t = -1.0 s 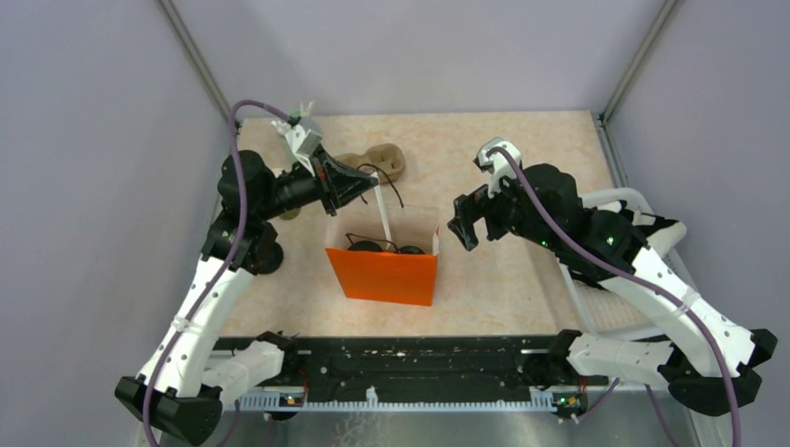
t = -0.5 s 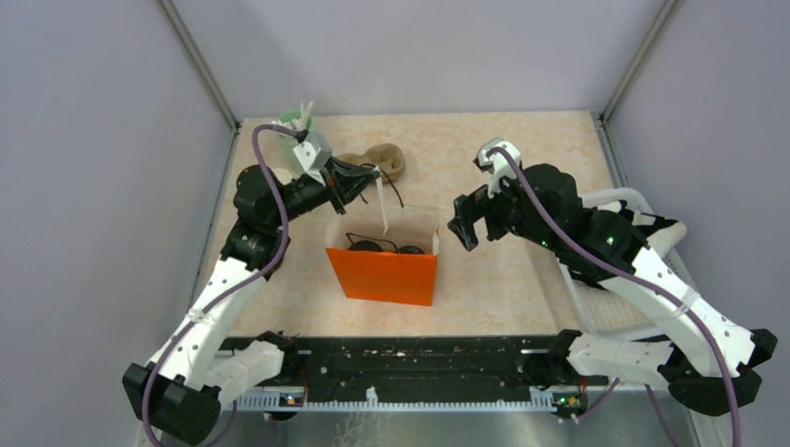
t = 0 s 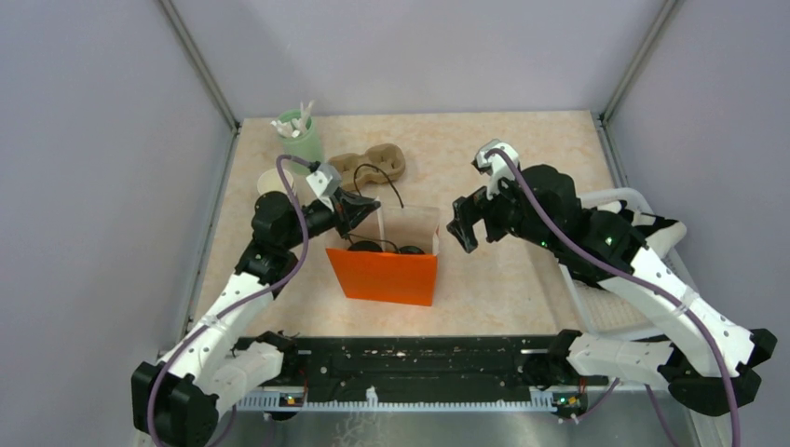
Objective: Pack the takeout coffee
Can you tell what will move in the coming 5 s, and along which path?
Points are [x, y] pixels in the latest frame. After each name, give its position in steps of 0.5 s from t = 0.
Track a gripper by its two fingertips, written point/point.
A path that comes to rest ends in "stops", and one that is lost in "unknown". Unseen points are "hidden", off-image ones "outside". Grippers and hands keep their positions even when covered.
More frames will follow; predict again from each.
white wrapped straw: [381, 231] [385, 235] [406, 232] stops
white wrapped straw: [300, 130] [300, 130] [300, 130] hidden [300, 130] [300, 130] [300, 130] [290, 112] [262, 62] [307, 85] [347, 151]
robot's left gripper: [380, 202]/[380, 202] [374, 205]/[383, 215] [337, 161]/[363, 175] [278, 119]/[310, 106] [289, 90]/[306, 86] [295, 101]/[308, 97] [298, 105]/[302, 104] [286, 91]/[286, 91] [247, 39]/[247, 39] [268, 58]/[268, 58] [306, 121]/[306, 121]

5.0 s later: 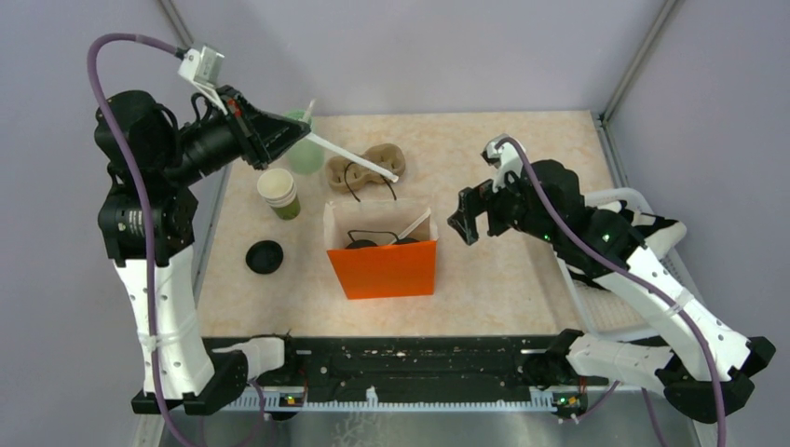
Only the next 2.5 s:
white wrapped straw: [349, 156] [371, 203] [372, 225] [362, 236] [351, 247] [351, 248]
robot's left gripper: [307, 124]/[307, 124] [333, 169]/[333, 169] [358, 204]/[358, 204] [333, 203]/[354, 206] [316, 222]/[332, 218] [289, 173]/[323, 169]
robot's right gripper: [450, 217]/[485, 197] [452, 220]/[487, 200] [453, 221]/[488, 201] [460, 217]/[496, 200] [474, 209]/[513, 193] [515, 187]/[560, 186]

